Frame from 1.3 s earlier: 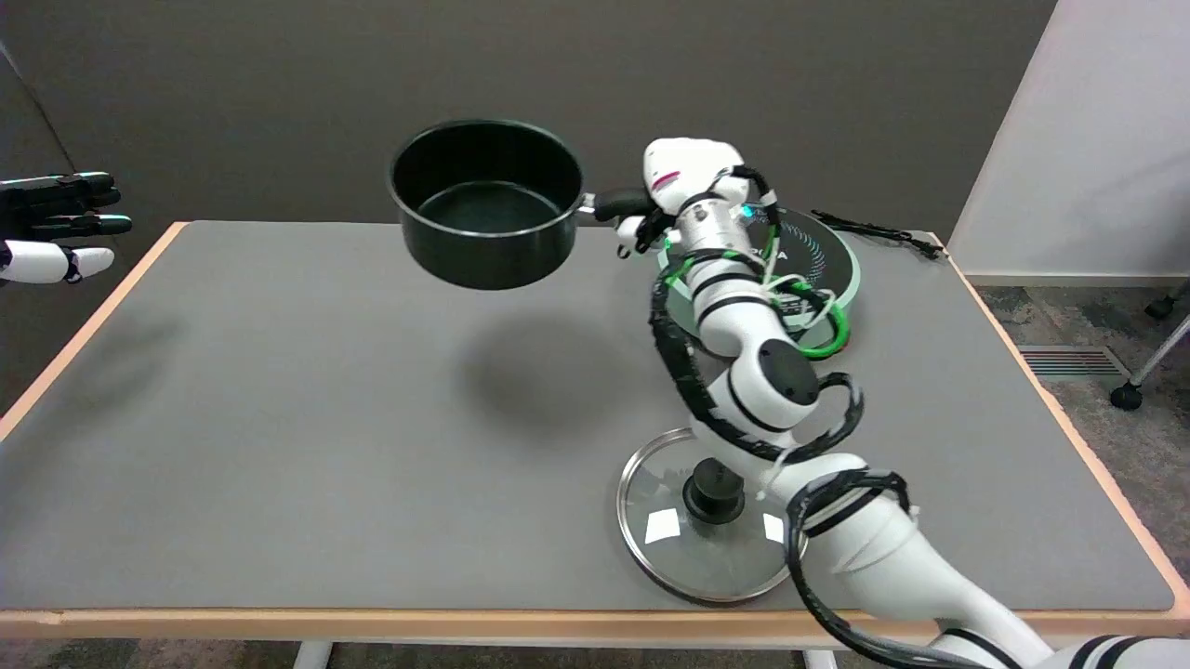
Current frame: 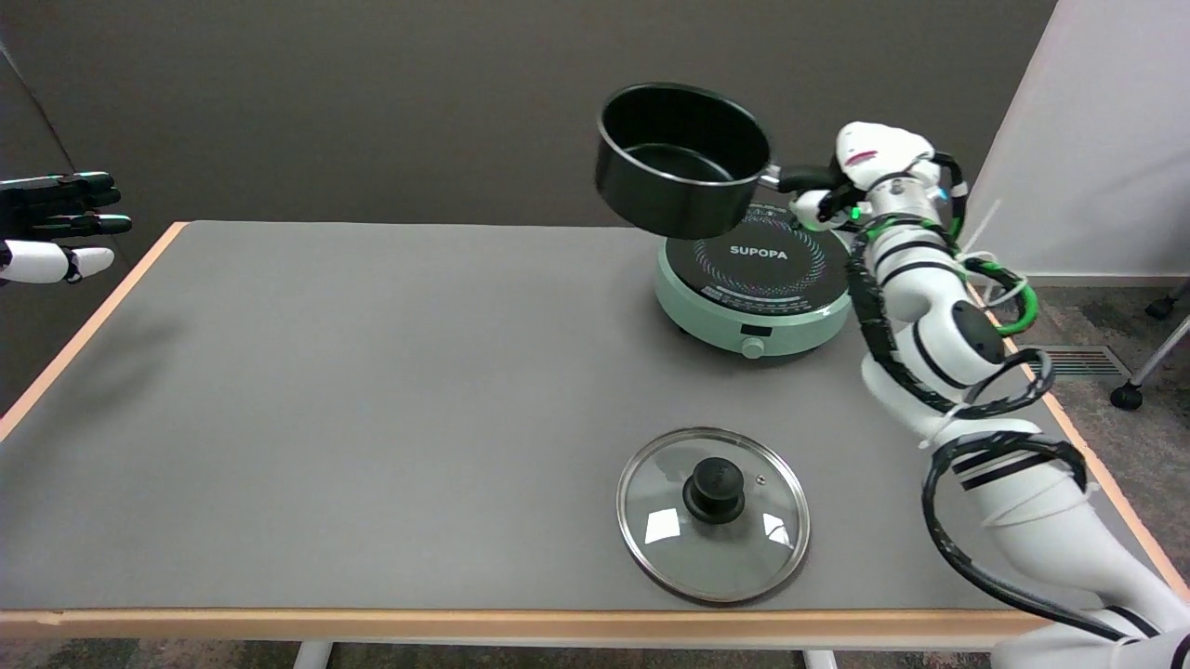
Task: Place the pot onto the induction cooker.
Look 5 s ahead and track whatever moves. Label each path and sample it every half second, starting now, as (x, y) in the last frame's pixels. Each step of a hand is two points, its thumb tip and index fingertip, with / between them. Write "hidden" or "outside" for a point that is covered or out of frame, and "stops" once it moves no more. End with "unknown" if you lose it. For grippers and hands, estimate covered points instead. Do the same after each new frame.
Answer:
black pot with handle: (688, 160) (727, 178) (759, 191) (769, 194) (775, 201) (776, 207) (772, 209) stops
right robot hand: (792, 221)/(826, 193) (830, 241)/(864, 214) (860, 253)/(893, 228) (870, 254)/(903, 229) (875, 259)/(909, 233) (876, 263)/(910, 237) (872, 264)/(906, 239) stops

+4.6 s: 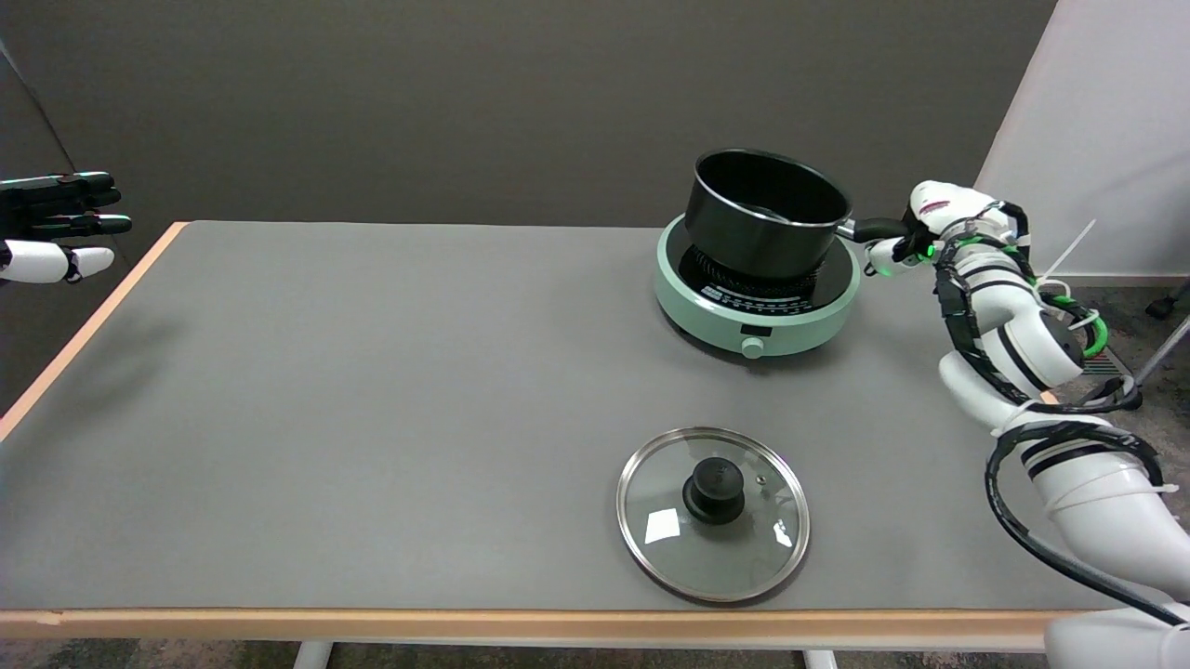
right robot hand: (868, 268)/(902, 243) (870, 272)/(904, 248) (870, 277)/(903, 252) (868, 280)/(902, 254) (868, 285)/(902, 249) (867, 290)/(902, 244) (872, 296)/(905, 235) (887, 301)/(913, 219) (865, 277)/(902, 178) (809, 258)/(842, 136) (761, 232)/(790, 102)

